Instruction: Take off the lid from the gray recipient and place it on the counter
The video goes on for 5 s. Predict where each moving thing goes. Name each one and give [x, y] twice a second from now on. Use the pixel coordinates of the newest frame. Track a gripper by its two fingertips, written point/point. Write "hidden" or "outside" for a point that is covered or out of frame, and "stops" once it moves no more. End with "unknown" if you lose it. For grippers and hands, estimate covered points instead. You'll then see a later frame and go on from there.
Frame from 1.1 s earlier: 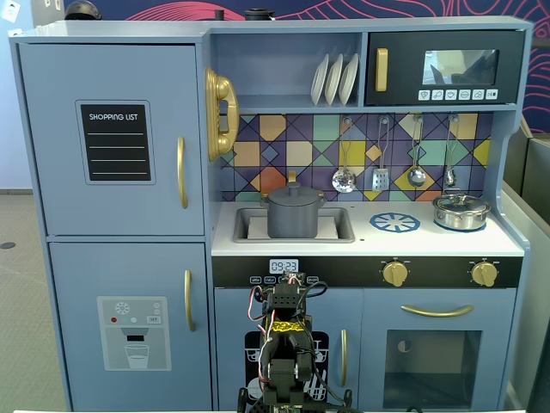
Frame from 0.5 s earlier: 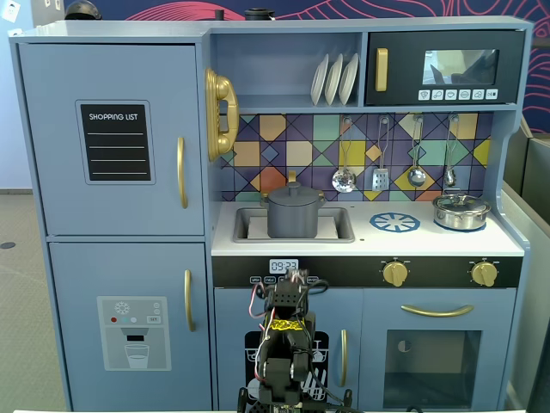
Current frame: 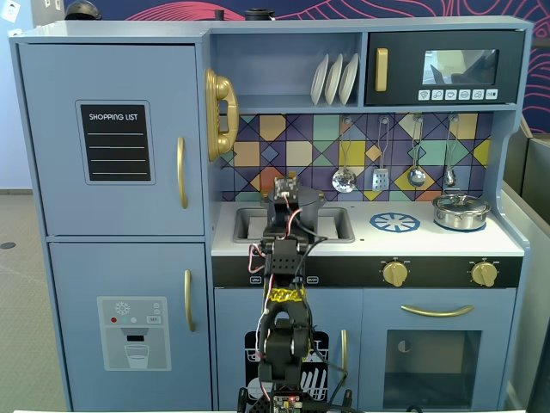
gray pot lid: [294, 194] [294, 194] [294, 194] [294, 194] [297, 188] [303, 178] [372, 197] [386, 219] [386, 231] stops
black robot gripper: [284, 205]/[290, 205] [286, 193]/[300, 193] [289, 189]/[308, 188] [290, 187]/[303, 187] [293, 180]/[303, 180] [297, 169]/[308, 169] [366, 188]/[376, 190] [380, 209]/[389, 213] [381, 221]/[390, 224] [378, 223]/[392, 227] [369, 221]/[394, 228]

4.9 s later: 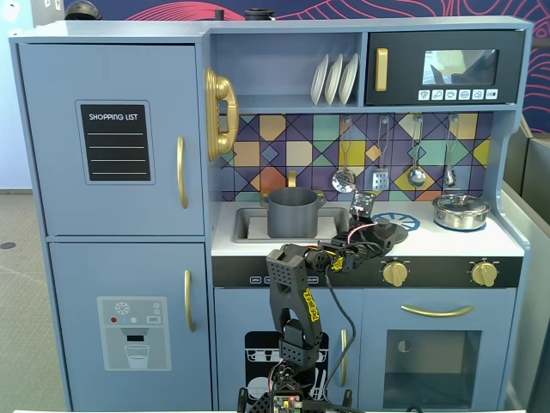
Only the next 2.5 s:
black robot gripper: [371, 225]/[398, 232] [358, 207]/[379, 212] [327, 237]/[341, 240] [291, 280]/[298, 280] [281, 288]/[287, 288] [282, 289]/[288, 289]

